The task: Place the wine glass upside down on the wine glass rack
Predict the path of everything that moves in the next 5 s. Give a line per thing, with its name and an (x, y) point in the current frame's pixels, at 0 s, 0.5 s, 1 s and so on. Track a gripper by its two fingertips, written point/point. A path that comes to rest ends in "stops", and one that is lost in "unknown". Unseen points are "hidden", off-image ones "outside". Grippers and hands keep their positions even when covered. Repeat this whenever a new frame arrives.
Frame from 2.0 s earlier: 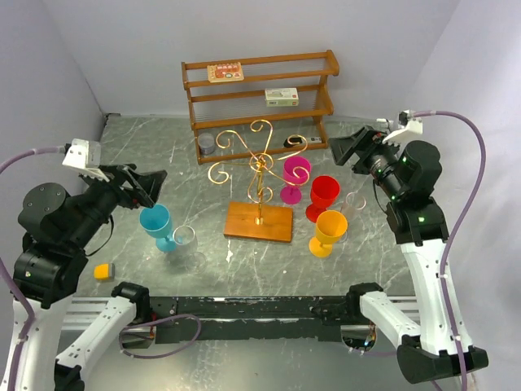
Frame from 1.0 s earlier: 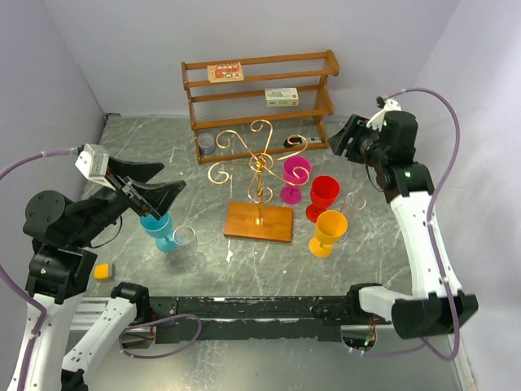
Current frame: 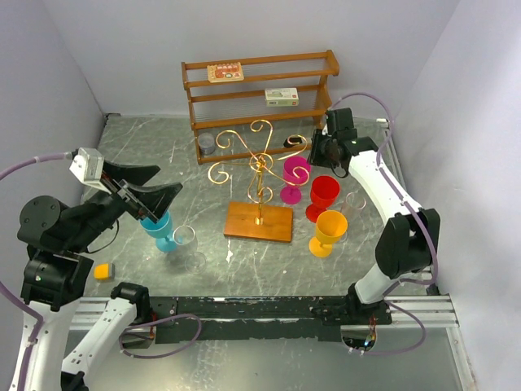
pink wine glass: (295, 178) (294, 176) (300, 169) (320, 137) (320, 110) (263, 105) (196, 134) (190, 139) (187, 143) (185, 148) (184, 150)
robot's left gripper: (158, 166)/(179, 181) (155, 166)/(177, 180) (153, 165)/(175, 179) (164, 166)/(182, 185) (188, 139)/(191, 158) (184, 125)/(177, 121) (171, 133)/(162, 121) (166, 133)/(159, 125) (165, 130)/(163, 127) stops
robot's right gripper: (308, 162)/(316, 163) (308, 165)/(311, 166) (316, 162)/(317, 162) (353, 133)/(355, 134) (348, 118)/(349, 118) (297, 109)/(298, 108) (230, 134)/(232, 134) (223, 140)/(225, 139) (221, 145)/(223, 144) (219, 151)/(220, 151) (218, 162)/(219, 161)

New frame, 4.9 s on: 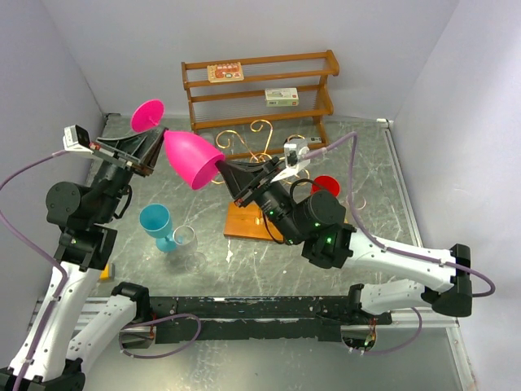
pink wine glass: (184, 151) (184, 146) (162, 151) (170, 163) (190, 168) (204, 169) (212, 168) (219, 167) (225, 165) (231, 169) (233, 164)
robot's left gripper: (165, 127)/(165, 127) (163, 122)/(163, 122) (145, 126)/(145, 126) (164, 145)/(164, 145) (191, 154)/(191, 154) (207, 163)/(207, 163) (215, 160)/(215, 160) (220, 159)/(220, 159) (226, 154)/(226, 154) (233, 159)/(233, 159) (235, 153)/(235, 153)
robot's right gripper: (218, 161)/(219, 160) (237, 170)/(249, 166) (260, 159)/(278, 157) (262, 172)/(279, 170) (273, 173)/(289, 172) (271, 171)/(288, 171) (271, 175)/(289, 174) (277, 178)/(292, 176) (270, 179)/(285, 178) stops

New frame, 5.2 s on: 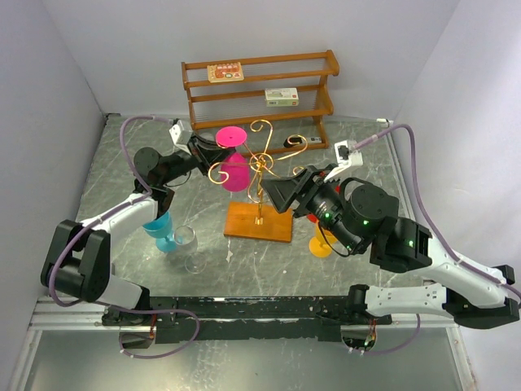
pink wine glass: (234, 162) (230, 157) (225, 159) stops
robot's left gripper: (235, 150)/(235, 150) (229, 143)/(229, 143) (223, 146)/(223, 146) (221, 152)/(225, 158) (205, 153)/(217, 163) (163, 164)/(187, 169) (158, 169)/(182, 173) (155, 171)/(179, 177) (149, 174)/(174, 182) stops
robot's right gripper: (264, 179)/(281, 178) (264, 179)/(280, 178) (270, 176)/(286, 176) (273, 178)/(291, 178) (285, 178)/(305, 180) (320, 178)/(342, 183) (334, 158)/(358, 166) (344, 168)/(358, 174) (338, 179)/(348, 182) (336, 185)/(345, 187) (336, 182)/(337, 182)

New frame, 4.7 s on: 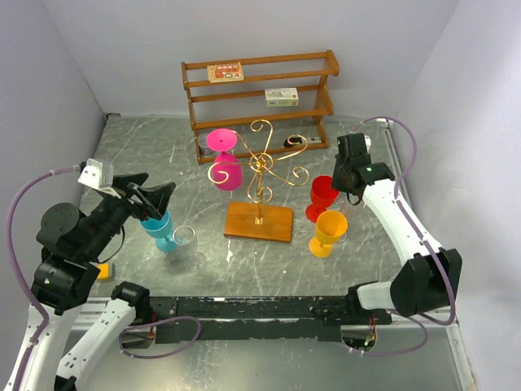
red wine glass: (322, 196) (327, 183) (344, 168) (356, 155) (339, 136) (321, 109) (316, 90) (270, 103) (232, 127) (205, 149) (202, 159)
robot's left gripper: (148, 174)/(173, 182) (147, 174)/(172, 182) (152, 173)/(176, 186) (164, 167)/(182, 185) (195, 154)/(196, 163) (208, 151)/(200, 150) (220, 151)/(211, 147) (227, 141)/(217, 135) (212, 140)/(199, 134) (190, 140)/(183, 138) (189, 138)/(185, 137)
robot's right gripper: (336, 185)/(342, 186) (339, 179)/(340, 179) (365, 160)/(366, 161) (385, 164)/(387, 164) (376, 147)/(377, 147) (355, 116)/(356, 116) (353, 95)/(353, 95) (302, 99)/(304, 99) (258, 129)/(259, 128) (240, 142)/(241, 141) (238, 160)/(239, 159)

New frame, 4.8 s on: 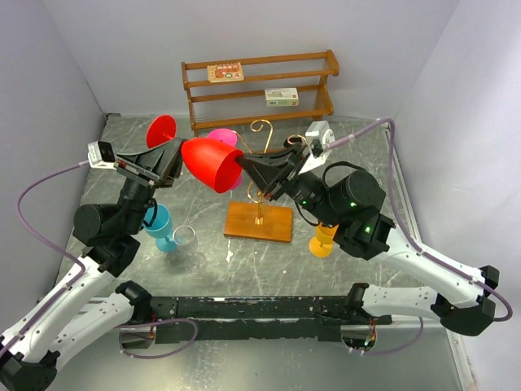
red wine glass: (201, 158) (204, 161) (206, 165) (183, 175) (187, 180) (192, 189) (195, 191) (204, 201) (212, 203) (224, 198) (236, 192)
robot's left gripper: (186, 139)/(182, 137) (184, 137)/(184, 137) (186, 141)/(186, 141) (163, 149)/(163, 149) (188, 166)/(188, 166) (198, 179)/(198, 179) (200, 182)/(200, 182) (193, 184)/(205, 202) (175, 188)/(192, 210) (169, 188)/(187, 208) (166, 187)/(185, 204)
robot's right gripper: (237, 156)/(238, 155) (239, 165)/(241, 164) (246, 178)/(254, 169) (264, 183)/(275, 174) (226, 182)/(236, 177) (210, 170)/(217, 174) (201, 173)/(204, 175) (204, 183)/(205, 183) (212, 180)/(213, 181) (223, 174)/(224, 176) (235, 170)/(235, 171)

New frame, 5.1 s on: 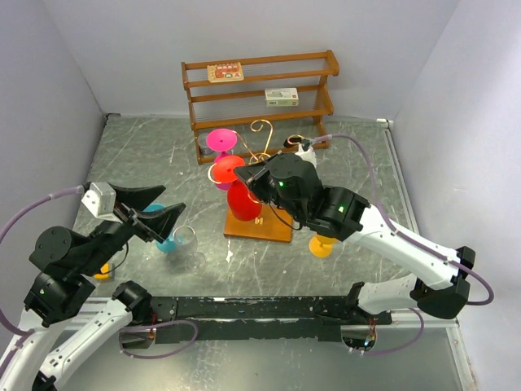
red wine glass: (239, 191) (233, 183) (226, 181) (222, 183) (230, 190) (228, 191) (225, 192) stops
robot's left gripper: (165, 186)/(183, 201) (164, 186)/(183, 199) (162, 185)/(181, 198) (161, 185)/(181, 197) (162, 183)/(182, 194) (165, 183)/(184, 191) (167, 183)/(186, 190) (163, 185)/(183, 192) (153, 185)/(173, 193) (153, 178)/(176, 187) (153, 171)/(176, 183)
robot's right gripper: (237, 169)/(238, 170) (229, 161)/(230, 163) (223, 159)/(224, 160) (214, 165)/(215, 166) (223, 171)/(224, 172) (230, 166)/(236, 170) (238, 161)/(249, 167) (275, 156)/(291, 160) (333, 183)/(352, 191) (347, 191)/(363, 196) (343, 198)/(348, 200)

